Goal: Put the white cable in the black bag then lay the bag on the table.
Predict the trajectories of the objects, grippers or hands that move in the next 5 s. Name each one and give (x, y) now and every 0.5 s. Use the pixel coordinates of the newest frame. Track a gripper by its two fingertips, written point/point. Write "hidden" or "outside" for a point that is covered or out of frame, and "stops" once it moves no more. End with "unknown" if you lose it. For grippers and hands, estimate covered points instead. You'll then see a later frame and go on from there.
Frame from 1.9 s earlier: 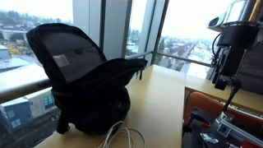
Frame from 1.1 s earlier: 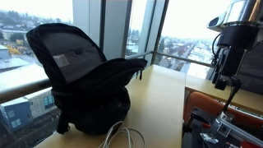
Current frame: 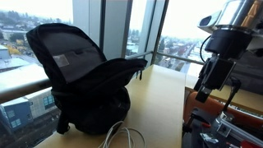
white cable with charger: (122, 142) (122, 142) (122, 142) hidden hidden hidden hidden hidden hidden (129, 141) (148, 119)
gripper: (197, 90)/(200, 100) (167, 108)/(158, 122) (139, 135)/outside outside outside outside outside outside outside (136, 140)/(135, 143) (154, 112)/(153, 113)

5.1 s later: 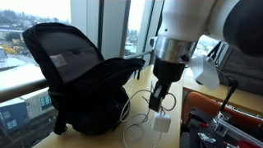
white cable with charger: (150, 116) (173, 84) (170, 42) (162, 12) (149, 7) (133, 9) (116, 14) (98, 19) (92, 33) (89, 49) (87, 64)
gripper: (157, 107)/(156, 109) (180, 69)/(179, 70) outside outside outside outside outside outside (94, 3)/(94, 4) (97, 5)/(93, 7) (101, 3)/(95, 4)

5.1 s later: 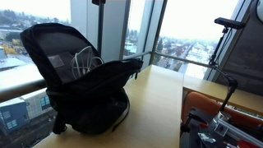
white cable with charger: (86, 67) (86, 67) (86, 67) (86, 67) (86, 67) (85, 67) (84, 66) (81, 65) (80, 65) (79, 63) hidden
black backpack: (82, 81) (82, 81) (82, 81) (82, 81) (82, 81) (82, 81) (81, 80) (80, 80) (80, 80) (82, 78) (88, 74)
gripper: (102, 3)/(96, 5) (114, 14)/(114, 15) (124, 31)/(130, 32) (121, 52)/(131, 55) (124, 62)/(135, 65) (128, 67)/(135, 70) (130, 68)/(132, 68) (120, 56)/(122, 56) (109, 59)/(110, 60) (107, 53)/(108, 53) (113, 31)/(114, 32)

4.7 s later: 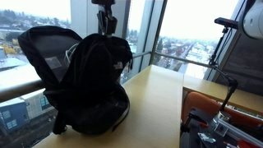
black backpack: (83, 78) (92, 71) (101, 65) (110, 58) (109, 57) (112, 66) (115, 75) (113, 81) (113, 81) (119, 82) (125, 88)
gripper: (109, 43)/(110, 44) (118, 23)/(118, 23) (125, 9)/(125, 9) (127, 2)/(128, 2) outside outside outside outside outside (140, 5)/(139, 5) (141, 27)/(140, 27)

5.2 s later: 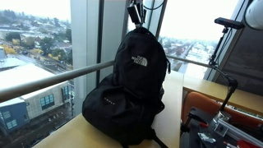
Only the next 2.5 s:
black backpack: (127, 91) (127, 95) (127, 98) (127, 102) (125, 106) (125, 107)
gripper: (141, 35)/(140, 35) (138, 48)/(138, 48) (138, 50)/(137, 51) (139, 48)/(134, 50) (139, 44)/(132, 46) (134, 41)/(126, 43)

